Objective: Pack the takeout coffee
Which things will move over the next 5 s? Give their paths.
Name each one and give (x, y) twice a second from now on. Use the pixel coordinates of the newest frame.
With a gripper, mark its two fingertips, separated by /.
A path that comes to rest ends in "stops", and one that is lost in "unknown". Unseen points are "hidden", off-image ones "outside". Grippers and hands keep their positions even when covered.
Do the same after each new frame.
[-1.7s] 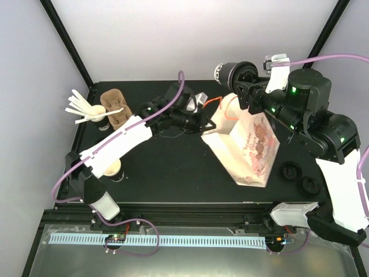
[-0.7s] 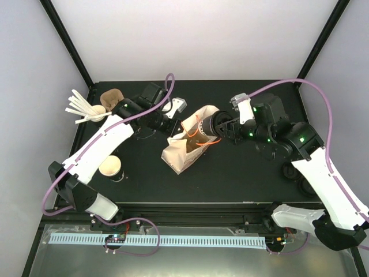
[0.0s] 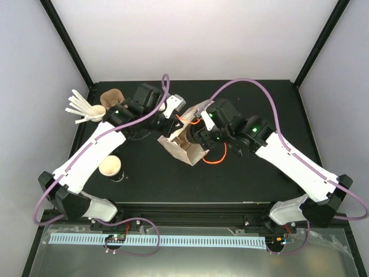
paper bag with orange handles: (187, 135) (198, 135) (203, 136) (203, 136) (201, 135) (197, 136) (192, 136) stops
robot's left gripper: (182, 125)/(182, 125) (183, 127)/(183, 128) (188, 128)/(188, 129) (191, 128)/(191, 129) (188, 129)/(188, 129) (182, 125)/(182, 125) (175, 120)/(176, 120) (173, 119)/(174, 119) stops
robot's right gripper: (196, 137)/(210, 127) (199, 141)/(213, 131) (208, 131)/(224, 126) (205, 128)/(220, 123) (201, 128)/(216, 124) (199, 130)/(213, 125) (194, 128)/(208, 122) (192, 127)/(206, 121) (190, 124)/(203, 118) (193, 128)/(206, 122) (191, 124)/(204, 118)

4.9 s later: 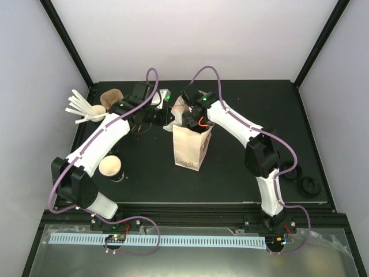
paper bag with orange handles: (190, 133) (191, 135) (191, 137) (192, 137) (192, 136) (191, 137) (187, 140) (180, 140) (174, 138) stops
black lidded coffee cup: hidden hidden hidden (201, 139) (202, 141) (198, 146) (193, 151) hidden hidden (175, 147) (175, 147)
robot's left gripper: (173, 119)/(174, 119) (168, 116)/(180, 117) (179, 119)/(183, 119) (181, 113)/(181, 113) (176, 118)/(176, 118) (177, 120)/(177, 121) (176, 124)/(176, 124) (158, 135)/(158, 135) (164, 114)/(164, 114) (161, 115)/(161, 115) (163, 121)/(164, 121)
robot's right gripper: (191, 125)/(204, 119) (193, 127)/(206, 121) (193, 131)/(207, 124) (194, 126)/(215, 116) (194, 138)/(213, 126) (196, 135)/(215, 125) (190, 137)/(209, 127) (253, 67)/(281, 69) (183, 117)/(201, 104) (194, 136)/(214, 125) (203, 147)/(224, 136)

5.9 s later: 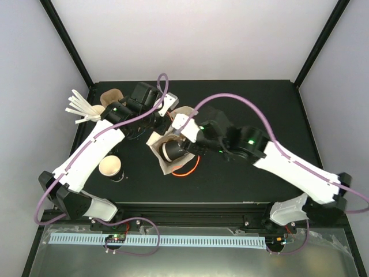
paper bag with orange handles: (174, 141) (180, 145) (182, 149) (184, 155) (184, 151) (183, 134) (173, 115) (171, 113) stops
black lidded coffee cup: (174, 150) (176, 152) (177, 153) hidden hidden (182, 141) (200, 109) (201, 118) (190, 125) (184, 131) (183, 133)
robot's left gripper: (171, 122)/(171, 122) (175, 126)/(175, 126) (181, 131)/(182, 131) (186, 136)/(186, 137) (184, 133)/(185, 133) (180, 118)/(180, 118) (163, 101)/(164, 101) (151, 97)/(170, 94) (170, 109)/(182, 108) (174, 116)/(184, 115) (171, 122)/(185, 120)
robot's right gripper: (179, 140)/(186, 124) (181, 156)/(184, 146) (185, 165)/(188, 147) (182, 163)/(183, 143) (182, 153)/(182, 144) (187, 150)/(190, 138) (196, 120)/(208, 106) (195, 130)/(208, 119) (184, 138)/(194, 124) (181, 142)/(189, 127) (180, 145)/(188, 130)

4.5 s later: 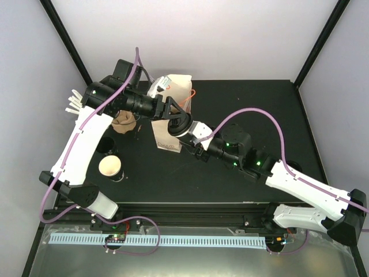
black lidded coffee cup: (184, 130) (183, 133) (182, 137) (181, 138) (181, 141) (186, 150) (195, 160) (204, 160) stops
robot's left gripper: (174, 116)/(185, 114) (171, 122)/(185, 120) (168, 128)/(183, 127) (167, 131)/(183, 130) (169, 135)/(183, 133) (168, 143)/(182, 143) (186, 149)/(199, 160) (199, 151)/(209, 164) (198, 145)/(212, 163) (182, 136)/(199, 151) (194, 144)/(210, 158)
robot's right gripper: (181, 142)/(189, 127) (180, 144)/(188, 129) (180, 148)/(187, 134) (180, 149)/(186, 135) (181, 152)/(187, 137) (188, 159)/(199, 135) (224, 132)/(246, 126) (229, 139)/(252, 140) (229, 143)/(251, 143) (217, 148)/(236, 144) (230, 139)/(250, 140)

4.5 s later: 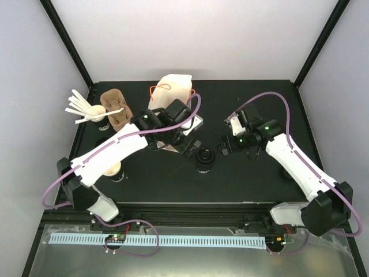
black lidded coffee cup: (204, 160) (204, 160) (204, 160) (204, 160) (201, 160) (192, 155) (192, 156) (193, 157) (193, 156) (193, 155) (196, 155)
robot's left gripper: (182, 137)/(199, 152) (194, 144)/(210, 158) (199, 148)/(212, 162) (198, 150)/(211, 163) (196, 146)/(208, 157) (178, 148)/(186, 162) (179, 146)/(184, 164) stops
robot's right gripper: (217, 148)/(236, 144) (231, 139)/(251, 140) (234, 139)/(255, 141) (235, 139)/(255, 141) (227, 136)/(245, 135) (211, 158)/(216, 135) (200, 173)/(197, 147) (195, 168)/(193, 142) (196, 168)/(194, 146) (195, 168)/(193, 144) (199, 169)/(198, 143)

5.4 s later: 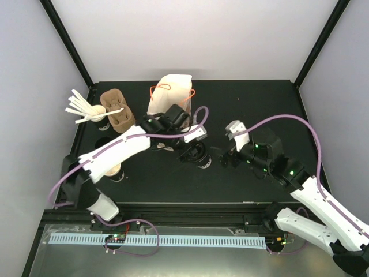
black lidded coffee cup: (200, 155) (203, 162) (202, 163) stops
robot's left gripper: (191, 144)/(198, 158) (195, 149)/(206, 165) (192, 139)/(206, 156) (144, 107)/(167, 112) (129, 112)/(152, 112) stops
robot's right gripper: (211, 149)/(229, 132) (227, 143)/(251, 139) (219, 150)/(240, 143) (195, 156)/(215, 148) (193, 162)/(212, 154) (195, 162)/(212, 156) (194, 162)/(212, 156) (193, 161)/(212, 154) (192, 162)/(212, 154) (192, 162)/(210, 156) (193, 162)/(209, 156)

